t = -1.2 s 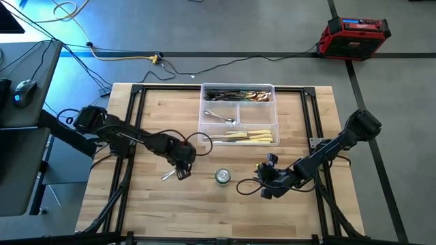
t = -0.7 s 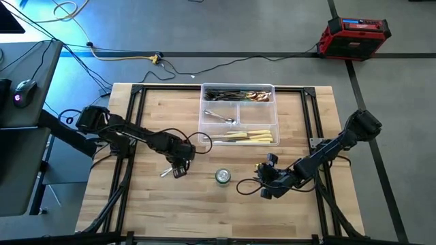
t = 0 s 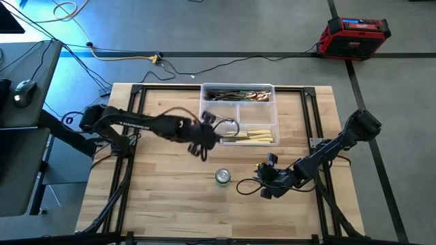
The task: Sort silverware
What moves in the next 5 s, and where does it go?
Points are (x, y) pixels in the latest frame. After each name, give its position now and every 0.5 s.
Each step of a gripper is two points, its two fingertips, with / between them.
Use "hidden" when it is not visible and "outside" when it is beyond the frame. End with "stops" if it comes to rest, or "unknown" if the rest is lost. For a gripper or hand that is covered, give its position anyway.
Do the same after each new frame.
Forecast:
robot's left gripper: (213, 132)/(213, 132) (224, 118)/(224, 118) (223, 112)/(222, 114) (205, 112)/(205, 116) (165, 110)/(166, 113) (150, 109)/(150, 112) (147, 125)/(146, 128) (148, 125)/(148, 128) (168, 137)/(167, 141) (169, 140)/(168, 143) (173, 140)/(172, 143)
robot's right gripper: (254, 177)/(255, 172) (254, 177)/(255, 172) (254, 177)/(255, 172) (253, 178)/(254, 174) (261, 180)/(261, 175) (286, 143)/(287, 139) (293, 136)/(294, 132) (285, 150)/(285, 145) (280, 147)/(279, 143) (274, 141)/(274, 141) (273, 136)/(273, 136)

